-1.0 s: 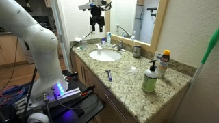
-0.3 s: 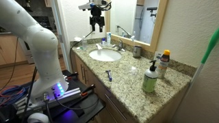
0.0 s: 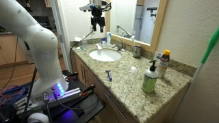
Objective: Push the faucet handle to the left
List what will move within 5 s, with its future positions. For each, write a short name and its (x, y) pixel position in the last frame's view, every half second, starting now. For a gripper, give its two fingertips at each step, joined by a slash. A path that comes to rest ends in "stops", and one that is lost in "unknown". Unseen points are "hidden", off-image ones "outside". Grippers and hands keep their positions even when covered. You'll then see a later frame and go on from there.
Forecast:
black two-finger gripper: (95, 31)/(102, 32) (104, 31)/(108, 34) (106, 33)/(111, 36) (111, 32)/(115, 35) (112, 37)/(117, 40) (114, 39)/(118, 42) (115, 39)/(120, 42) (117, 39)/(122, 42) (119, 40)/(121, 41) (118, 40)/(120, 41) (118, 40)/(119, 41)

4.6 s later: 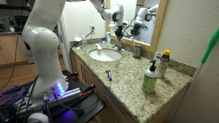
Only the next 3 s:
black two-finger gripper: (118, 40)/(120, 41) (118, 40)/(119, 41) (117, 39)/(118, 40) (117, 38)/(118, 39) (116, 33)/(118, 35) (115, 29)/(118, 31) (114, 26)/(118, 29)

